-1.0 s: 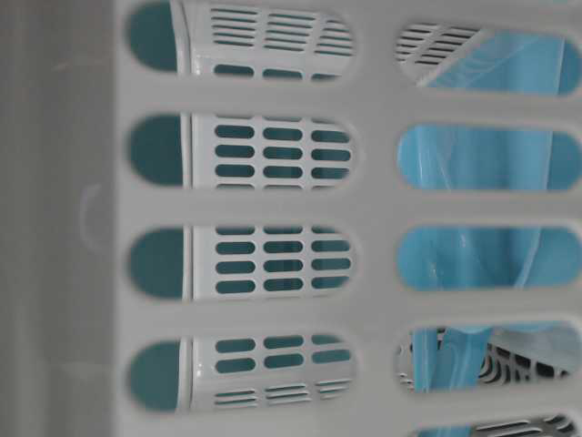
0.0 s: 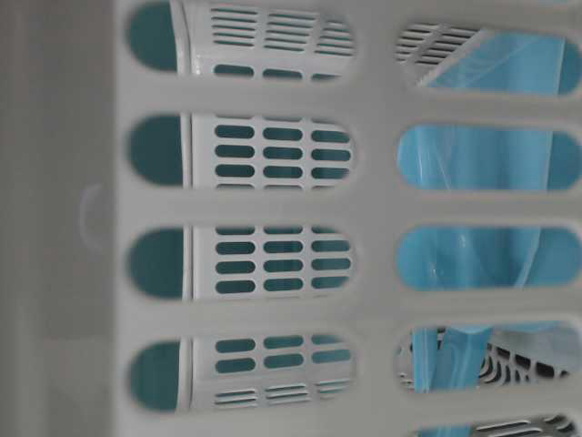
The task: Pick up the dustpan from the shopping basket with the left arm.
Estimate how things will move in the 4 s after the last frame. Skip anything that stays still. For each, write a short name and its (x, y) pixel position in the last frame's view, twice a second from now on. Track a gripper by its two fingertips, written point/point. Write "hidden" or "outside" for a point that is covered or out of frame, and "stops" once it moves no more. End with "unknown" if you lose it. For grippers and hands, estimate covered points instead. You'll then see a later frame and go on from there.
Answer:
blue plastic dustpan: (491, 196) (491, 196) (491, 196) (492, 195) (450, 188) (243, 168) hidden hidden hidden
black robot gripper: outside (194, 371)/(185, 355) (368, 375)/(328, 344) (481, 391)/(463, 361) (462, 360)/(444, 349) (266, 326)/(253, 317) outside outside outside

